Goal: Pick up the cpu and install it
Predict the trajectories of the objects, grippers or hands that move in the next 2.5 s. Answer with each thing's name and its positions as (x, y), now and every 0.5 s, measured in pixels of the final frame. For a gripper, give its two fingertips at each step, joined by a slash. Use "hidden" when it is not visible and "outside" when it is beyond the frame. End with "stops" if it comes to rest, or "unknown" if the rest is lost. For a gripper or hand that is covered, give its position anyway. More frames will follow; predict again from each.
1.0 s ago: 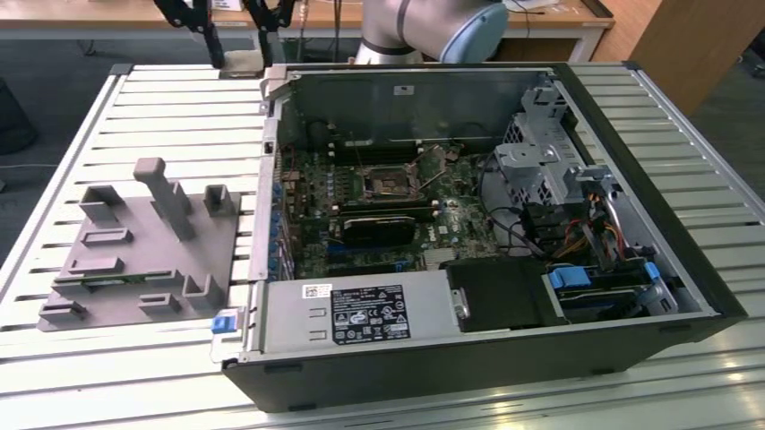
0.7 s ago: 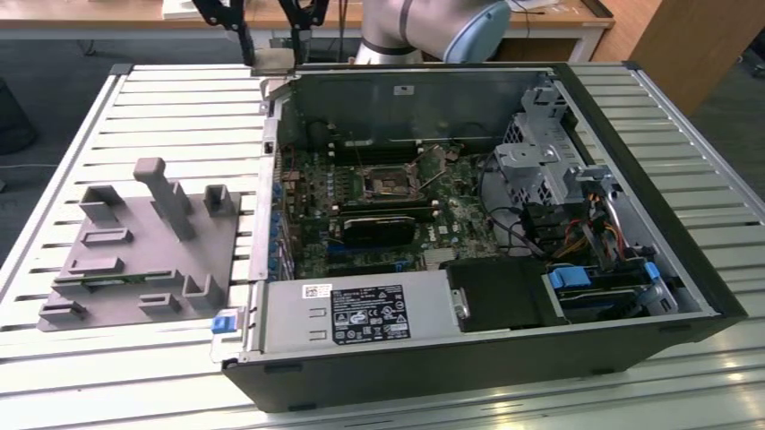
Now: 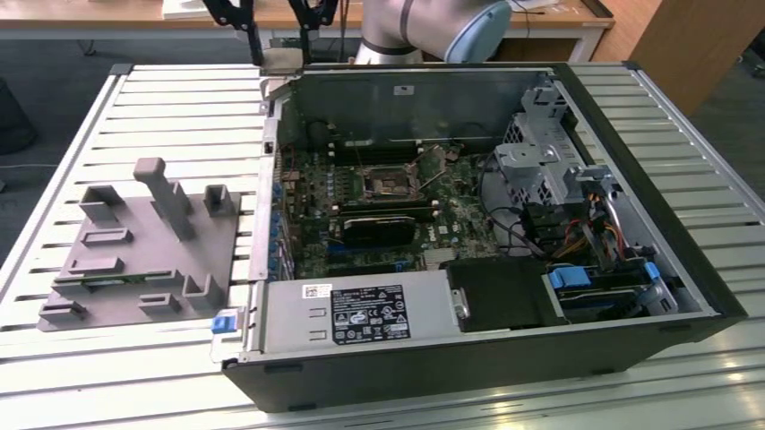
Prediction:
silver CPU chip: (282, 60) (287, 60) (292, 60) (297, 60) (302, 60) (306, 60)
gripper: (303, 91)/(262, 93) (308, 90)/(268, 92) (313, 90)/(272, 92) (316, 90)/(276, 92) (320, 89)/(280, 91) (326, 89)/(286, 91)

